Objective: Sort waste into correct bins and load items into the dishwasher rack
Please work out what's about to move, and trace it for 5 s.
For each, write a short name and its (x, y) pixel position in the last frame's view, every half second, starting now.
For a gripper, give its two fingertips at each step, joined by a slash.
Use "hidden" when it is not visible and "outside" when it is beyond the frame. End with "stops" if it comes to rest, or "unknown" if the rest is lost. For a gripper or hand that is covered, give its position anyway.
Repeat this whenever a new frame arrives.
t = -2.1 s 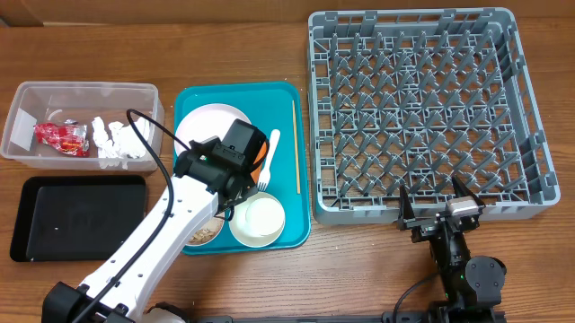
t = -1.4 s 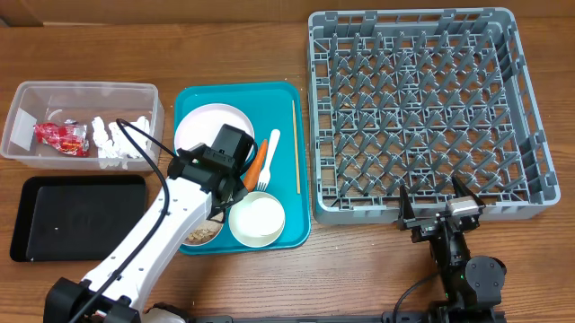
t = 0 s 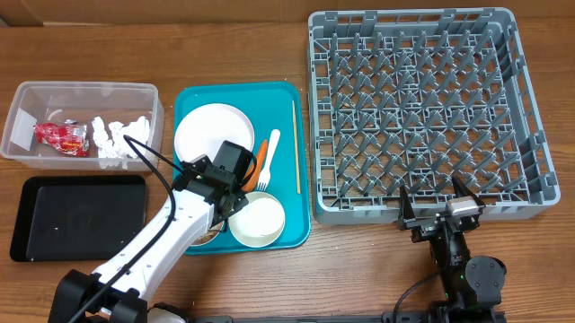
pink bowl: (200, 222) (200, 223) (199, 225) (197, 228) (180, 216) (164, 203) (147, 191) (108, 208) (81, 216) (78, 210) (84, 199)
rice and peanut scraps: (201, 226) (201, 227) (200, 230) (199, 232) (180, 221) (162, 210) (144, 198) (105, 215) (79, 222) (76, 216) (81, 210)
robot's left gripper: (214, 208)/(224, 202) (213, 211)/(221, 206) (213, 212)/(220, 207) (216, 210)/(216, 210) (213, 208)/(213, 208) (218, 181)/(218, 181) (170, 172)/(170, 172) (121, 189)/(121, 189) (99, 190)/(99, 189) (91, 193)/(91, 193) (98, 178)/(98, 178)

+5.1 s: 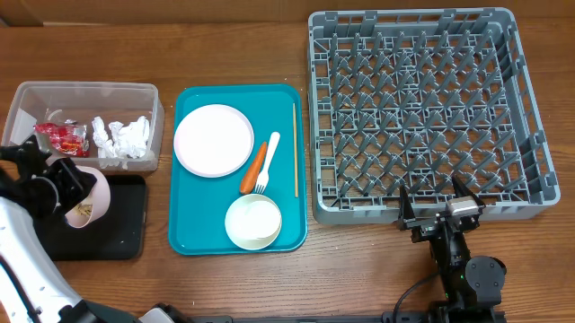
rice and peanut scraps: (82, 208) (87, 222) (92, 234) (97, 236) (100, 234) (103, 232) stops
robot's left gripper: (94, 178)/(95, 178) (107, 190)/(107, 190) (88, 200)/(88, 200) (87, 196)/(87, 196) (90, 196)/(90, 196) (91, 196)/(91, 196) (92, 195)/(92, 195) (88, 194)/(88, 194) (84, 193)/(84, 193) stops

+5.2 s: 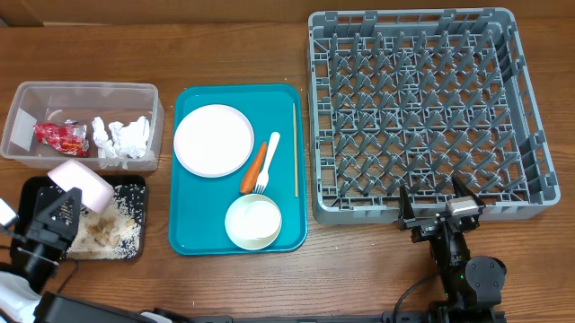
pink bowl: (81, 186) (128, 112) (172, 108) (215, 122) (223, 124) stops
robot's left gripper: (78, 190)/(78, 190) (115, 115)/(115, 115) (238, 91)/(240, 91) (238, 113)/(240, 113) (235, 121)/(237, 121) (236, 122)/(244, 122) (233, 168)/(248, 168) (244, 173)/(260, 174) (239, 181)/(256, 183) (242, 181)/(253, 183) (241, 179)/(252, 181)

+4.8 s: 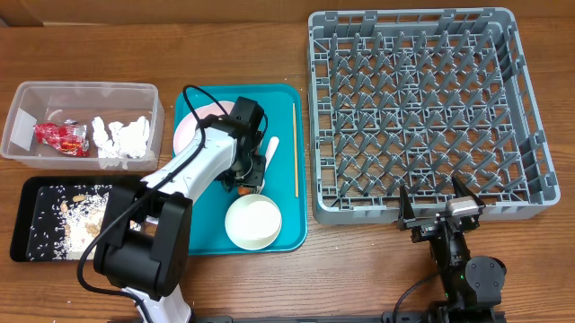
orange carrot: (251, 168) (250, 162) (250, 153) hidden hidden (85, 224) stops
robot's left gripper: (241, 182)/(251, 183) (241, 180)/(251, 181) (237, 158)/(249, 159) (165, 167)/(177, 161) (82, 207)/(91, 195) (83, 245)/(87, 232) (93, 239)/(96, 227) (92, 241)/(101, 206) (120, 183)/(134, 163) (216, 186)/(240, 178) (247, 193)/(267, 190)

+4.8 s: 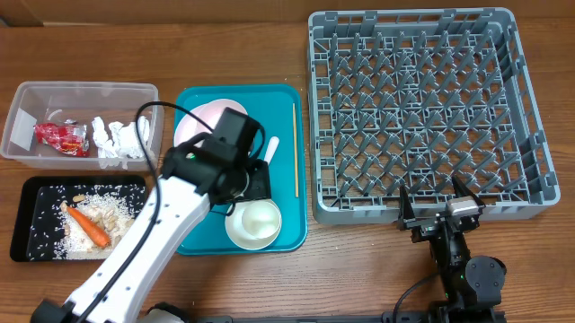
white cup: (259, 219) (259, 219) (259, 219) (259, 219) (259, 219) (259, 219) (259, 219) (260, 220) (257, 214) (262, 181) (282, 173)
robot's left gripper: (240, 189)/(267, 185) (249, 197)/(265, 194) (240, 207)/(261, 204) (241, 212)/(254, 211) (240, 219)/(253, 217) (242, 217)/(254, 215) (242, 222)/(252, 220) (245, 224)/(245, 224) (238, 216)/(238, 216) (243, 183)/(243, 183) (263, 172)/(263, 172)

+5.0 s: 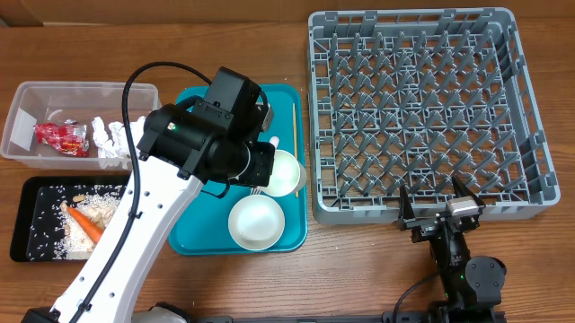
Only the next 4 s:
white cup: (282, 173) (283, 166) (284, 159) (279, 153) (280, 145) (273, 141) (271, 145) (272, 149) (272, 151)
robot's left gripper: (263, 172)/(263, 172) (263, 166)/(263, 166) (267, 160)/(267, 160) (256, 145)/(256, 145) (263, 140)/(263, 140) (255, 131)/(255, 131) (256, 137)/(256, 137) (256, 143)/(256, 143) (256, 143)/(256, 143)
robot's right gripper: (402, 186)/(452, 176) (402, 186)/(452, 176) (397, 188)/(445, 176) (363, 229)/(391, 192) (362, 235)/(367, 187) (358, 177)/(348, 163) (392, 192)/(380, 166) (401, 280)/(391, 222) (402, 220)/(389, 190)

